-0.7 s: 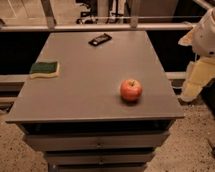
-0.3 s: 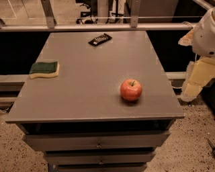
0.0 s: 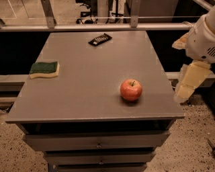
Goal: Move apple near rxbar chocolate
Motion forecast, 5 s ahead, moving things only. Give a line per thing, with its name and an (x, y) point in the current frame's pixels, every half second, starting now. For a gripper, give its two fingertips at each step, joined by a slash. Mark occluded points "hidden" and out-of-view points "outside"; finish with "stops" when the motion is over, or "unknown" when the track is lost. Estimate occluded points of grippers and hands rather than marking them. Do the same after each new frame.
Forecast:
red apple: (131, 90) (131, 90) (131, 90) (131, 90) (131, 90) (132, 85) (140, 63) (137, 58) (129, 44) (119, 30) (116, 31)
robot gripper: (178, 101)/(173, 46) (155, 105)/(152, 56) (140, 108)/(139, 62) (130, 107)/(131, 68) (125, 101)/(127, 78) (126, 95)/(127, 74) (134, 74)/(135, 53) (131, 68)/(132, 47) (124, 54)/(125, 34) (114, 40)/(116, 21) (110, 39)/(113, 22)

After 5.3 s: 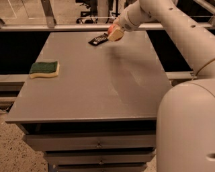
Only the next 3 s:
red apple: (115, 33) (115, 37) (114, 39) (111, 40) stops
robot gripper: (109, 39)/(114, 24) (109, 43)/(114, 28) (107, 45)/(112, 31) (104, 45)/(110, 31) (106, 45)/(113, 27) (109, 45)/(119, 21) (112, 46)/(125, 15)

